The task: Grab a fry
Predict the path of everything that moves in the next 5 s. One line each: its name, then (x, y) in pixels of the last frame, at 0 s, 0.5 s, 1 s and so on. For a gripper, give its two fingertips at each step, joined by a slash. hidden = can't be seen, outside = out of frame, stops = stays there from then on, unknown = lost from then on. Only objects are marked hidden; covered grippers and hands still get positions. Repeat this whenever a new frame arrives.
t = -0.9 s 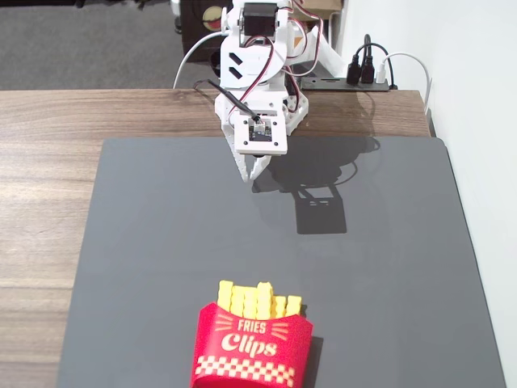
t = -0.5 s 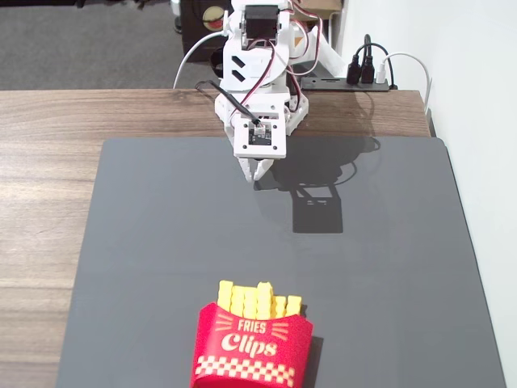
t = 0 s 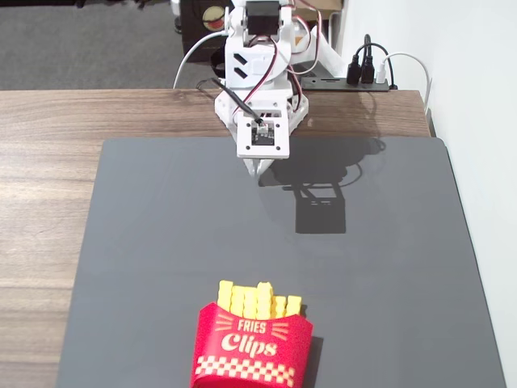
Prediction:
yellow fry clip: (263, 323) (263, 323) (263, 323) (263, 323) (263, 323) (263, 323) (264, 326) (265, 325) (268, 300) (270, 258) (260, 216)
gripper: (255, 173)/(255, 173) (246, 166)/(246, 166) (234, 189)/(235, 189) (254, 241)/(266, 242) (250, 270)/(286, 273) (252, 291)/(287, 294) (258, 299)/(279, 301) (259, 298)/(266, 299) (265, 273)/(272, 273) (263, 223)/(270, 223) (261, 179)/(268, 180)

